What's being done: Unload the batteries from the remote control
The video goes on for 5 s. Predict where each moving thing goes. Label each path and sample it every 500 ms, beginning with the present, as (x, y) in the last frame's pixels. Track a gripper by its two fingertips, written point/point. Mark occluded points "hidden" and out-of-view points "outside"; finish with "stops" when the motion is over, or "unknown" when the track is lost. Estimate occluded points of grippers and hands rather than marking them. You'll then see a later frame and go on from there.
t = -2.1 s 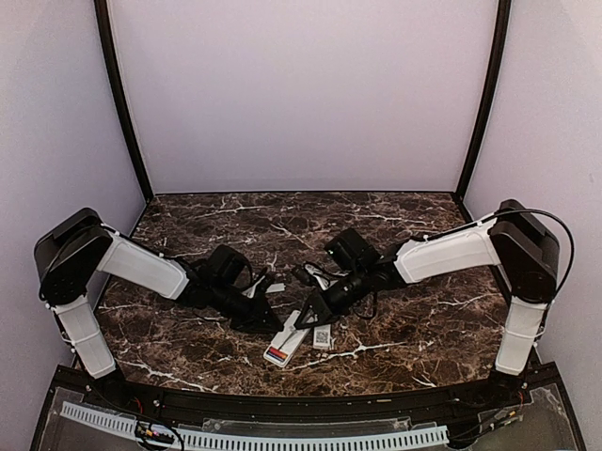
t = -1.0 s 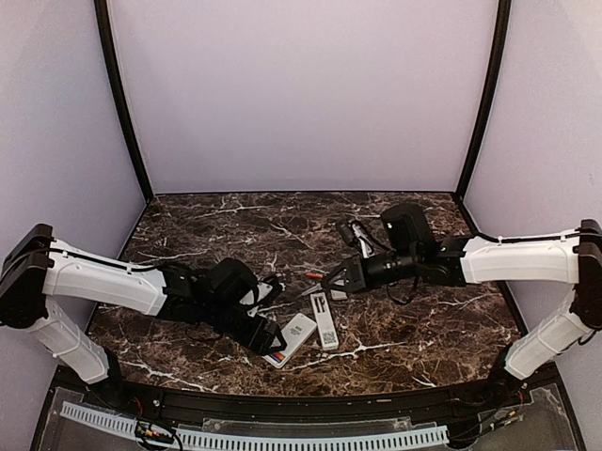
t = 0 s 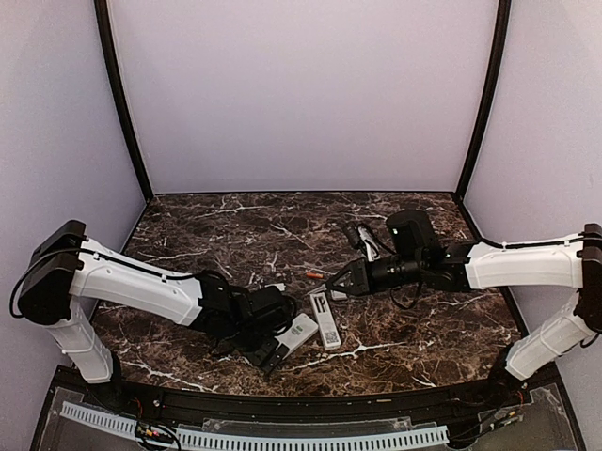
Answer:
thin prying tool: (325, 287) (324, 284) (325, 293) (319, 303) (314, 309) (314, 309) (313, 309) (311, 307) (306, 304) (307, 305) (310, 309)
robot's left gripper: (248, 335)/(279, 358) (232, 317)/(266, 331) (248, 305)/(278, 309) (263, 319)/(275, 316) (270, 325)/(277, 322) (272, 326)/(276, 325) (276, 325)/(278, 324) (278, 321)/(279, 321) (279, 320)/(280, 320) (270, 324)/(276, 322) (273, 325)/(275, 324)
robot's right gripper: (328, 284)/(330, 284) (327, 280)/(329, 280) (330, 289)/(332, 289) (315, 303)/(318, 303) (314, 308)/(317, 307) (313, 308)/(317, 307) (313, 307)/(316, 307) (309, 306)/(312, 305) (299, 299)/(302, 299) (309, 302)/(312, 302) (311, 307)/(315, 307)

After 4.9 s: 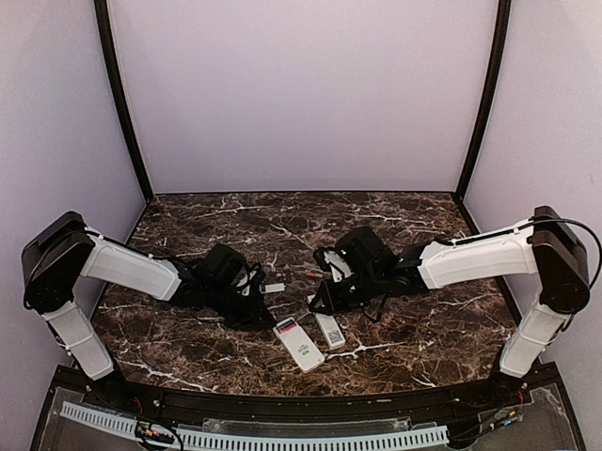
wide white remote with green label: (298, 345) (298, 345) (298, 345) (298, 345) (298, 345) (298, 345) (303, 338) (306, 335) stops
thin prying tool: (310, 309) (310, 308) (310, 308) (309, 307) (309, 306) (309, 305) (297, 305) (291, 302) (302, 299) (311, 298) (312, 299)
robot's left gripper: (273, 325)/(276, 324) (273, 327)/(275, 326) (273, 327)/(275, 327) (274, 327)/(275, 327) (274, 328)/(275, 327) (274, 328)/(275, 328) (275, 330)/(276, 329) (273, 331)/(275, 331) (277, 308)/(283, 307) (284, 310)/(288, 309) (286, 312)/(288, 312)
robot's right gripper: (311, 307)/(315, 307) (312, 307)/(315, 306) (312, 305)/(315, 305) (310, 306)/(313, 306) (309, 305)/(312, 305) (309, 305)/(312, 305) (306, 301)/(309, 301) (290, 302)/(293, 302) (311, 291)/(314, 291) (314, 297)/(317, 297) (315, 296)/(318, 296)

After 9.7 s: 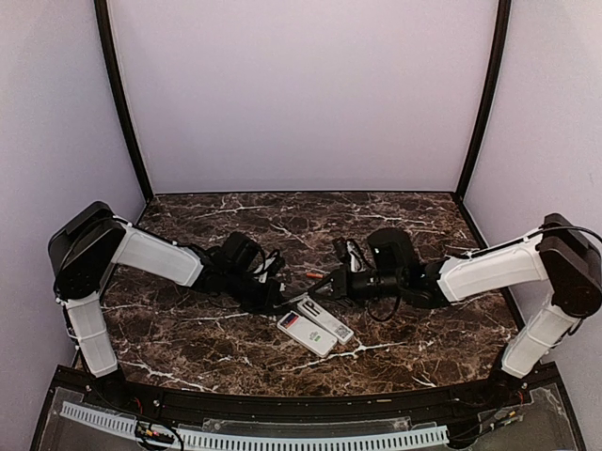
robot's right gripper: (310, 292)/(312, 293) (318, 299)/(321, 300) (315, 301)/(319, 302) (310, 297)/(314, 298) (314, 296)/(317, 298) (301, 287)/(302, 289) (312, 281)/(314, 283) (317, 297)/(320, 298) (313, 296)/(316, 296) (311, 296)/(314, 296) (295, 292)/(297, 292)

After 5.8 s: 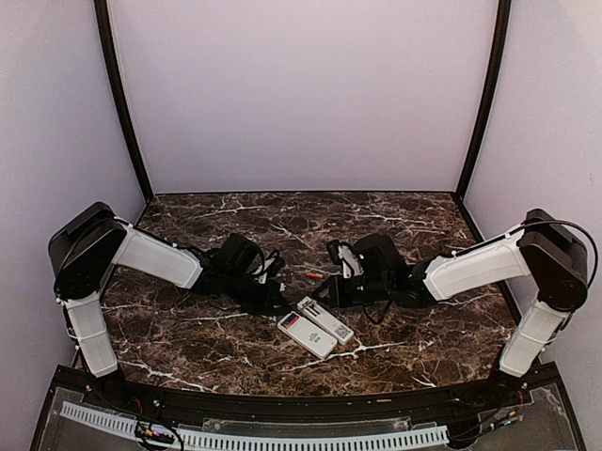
wide white remote with green label: (307, 335) (307, 335) (307, 335) (307, 336) (307, 337) (307, 337) (307, 337) (302, 336) (284, 333) stops
thin prying tool: (311, 298) (311, 297) (311, 297) (305, 299) (304, 299) (333, 301) (354, 325) (349, 324) (326, 292) (302, 294) (279, 302)
robot's left gripper: (289, 313)/(289, 313) (289, 313)/(289, 313) (289, 313)/(290, 313) (289, 314)/(290, 314) (289, 314)/(290, 314) (278, 317)/(290, 316) (296, 307)/(309, 307) (296, 312)/(309, 312) (275, 319)/(290, 320) (248, 318)/(259, 317) (247, 331)/(251, 329)
robot's right gripper: (314, 294)/(317, 294) (312, 296)/(315, 296) (311, 296)/(313, 296) (302, 301)/(305, 301) (304, 291)/(306, 292) (335, 295)/(338, 295) (360, 327)/(364, 327) (352, 327)/(356, 328) (326, 294)/(329, 294) (317, 267)/(320, 267) (279, 298)/(282, 298)

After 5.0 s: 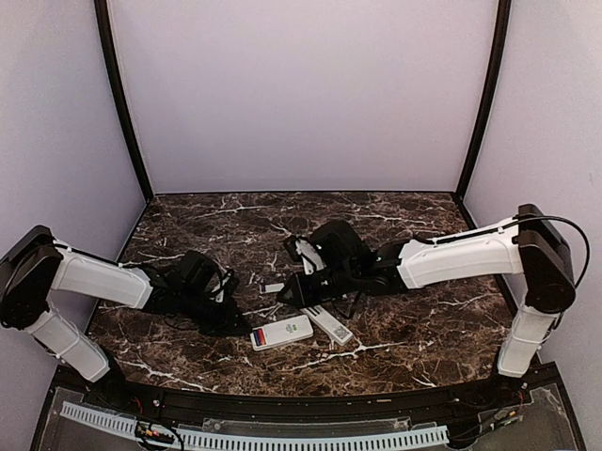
robot's right gripper: (279, 298)/(282, 298) (269, 305)/(273, 305) (272, 308)/(275, 308) (270, 307)/(274, 306) (271, 306)/(274, 306) (261, 299)/(263, 300) (274, 293)/(276, 294) (282, 297)/(284, 297) (283, 305)/(286, 305) stops

